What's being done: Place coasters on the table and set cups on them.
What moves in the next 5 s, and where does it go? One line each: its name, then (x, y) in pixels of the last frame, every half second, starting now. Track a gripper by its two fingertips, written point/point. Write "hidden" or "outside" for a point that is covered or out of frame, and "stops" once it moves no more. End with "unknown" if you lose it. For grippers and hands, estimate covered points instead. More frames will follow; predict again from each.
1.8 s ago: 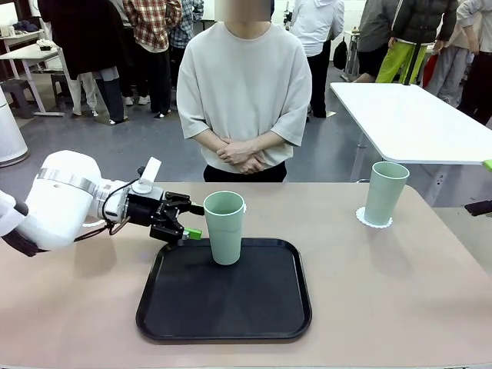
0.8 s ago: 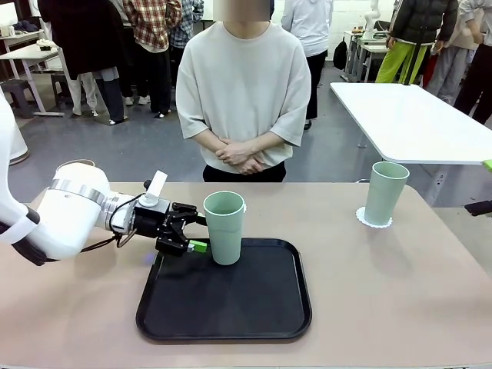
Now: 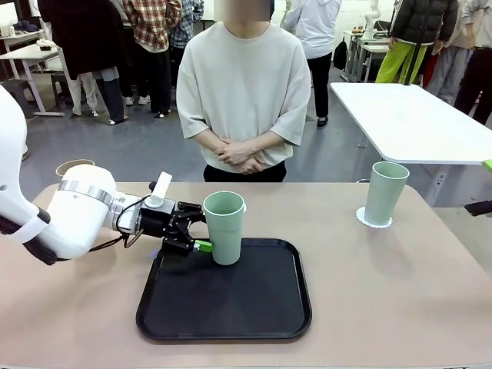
light green cup: (224, 228) (231, 224) (234, 224) (236, 226) (238, 224) (239, 216) (237, 183) (235, 150) (236, 153) (236, 157) (237, 161)
robot's left gripper: (212, 248)/(218, 222) (221, 240)/(227, 215) (230, 244)/(236, 220) (236, 247)/(242, 222) (244, 243)/(247, 230) (242, 241)/(247, 220) (242, 194)/(246, 174) (237, 168)/(241, 156) (238, 169)/(241, 157) (237, 172)/(241, 160) (241, 176)/(244, 164)

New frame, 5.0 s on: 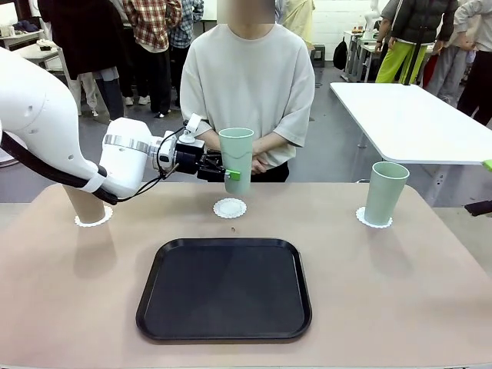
light green cup: (237, 161) (236, 167) (234, 171) (233, 173) (233, 175) (234, 177) (234, 179) (233, 180) (231, 181) stops
robot's left gripper: (241, 176)/(244, 164) (240, 182)/(242, 170) (237, 186)/(239, 174) (237, 187)/(239, 174) (236, 190)/(238, 177) (237, 194)/(240, 180) (238, 196)/(240, 181) (236, 197)/(238, 183) (235, 198)/(237, 182) (232, 199)/(234, 183) (227, 198)/(227, 181)

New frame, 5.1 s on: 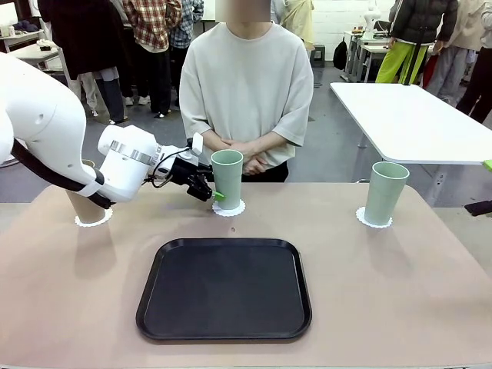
robot's left gripper: (224, 198)/(224, 182) (208, 204)/(207, 187) (175, 193)/(173, 171) (145, 196)/(145, 173) (144, 196)/(144, 173) (147, 194)/(147, 172) (138, 172)/(146, 170) (55, 147)/(65, 174) (21, 131)/(31, 164) (14, 133)/(24, 165) (15, 132)/(25, 165)

